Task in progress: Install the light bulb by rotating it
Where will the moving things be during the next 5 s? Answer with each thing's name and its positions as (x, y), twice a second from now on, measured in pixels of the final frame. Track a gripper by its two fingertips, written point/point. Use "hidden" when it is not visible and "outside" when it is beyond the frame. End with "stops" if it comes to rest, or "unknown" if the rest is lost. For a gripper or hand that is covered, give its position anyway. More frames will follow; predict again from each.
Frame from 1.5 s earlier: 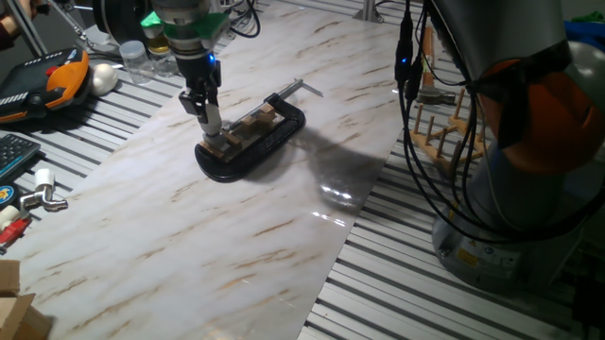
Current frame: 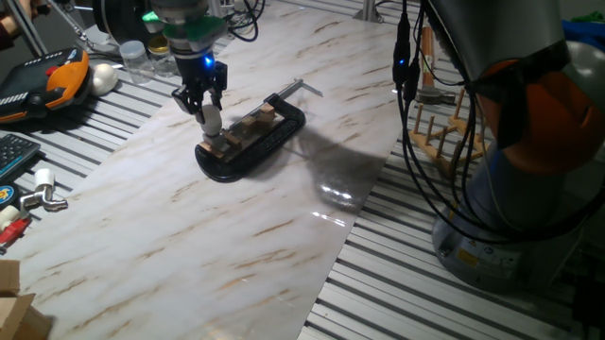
gripper: (201, 119)/(215, 109) (200, 119)/(216, 110) (200, 119)/(217, 111) (199, 119)/(217, 112) (199, 118)/(217, 112) (197, 118)/(219, 110) (194, 116)/(221, 106) (194, 113)/(220, 101) (194, 111)/(219, 98) (201, 104)/(211, 97) (207, 91)/(207, 91)

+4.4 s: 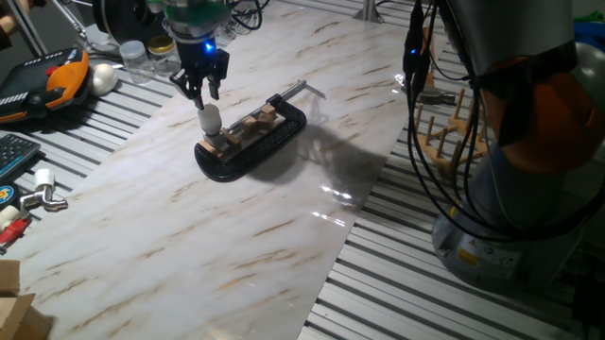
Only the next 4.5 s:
gripper: (200, 105)/(213, 97) (204, 95)/(206, 94) (212, 83)/(212, 83) (213, 82)/(213, 82) stops

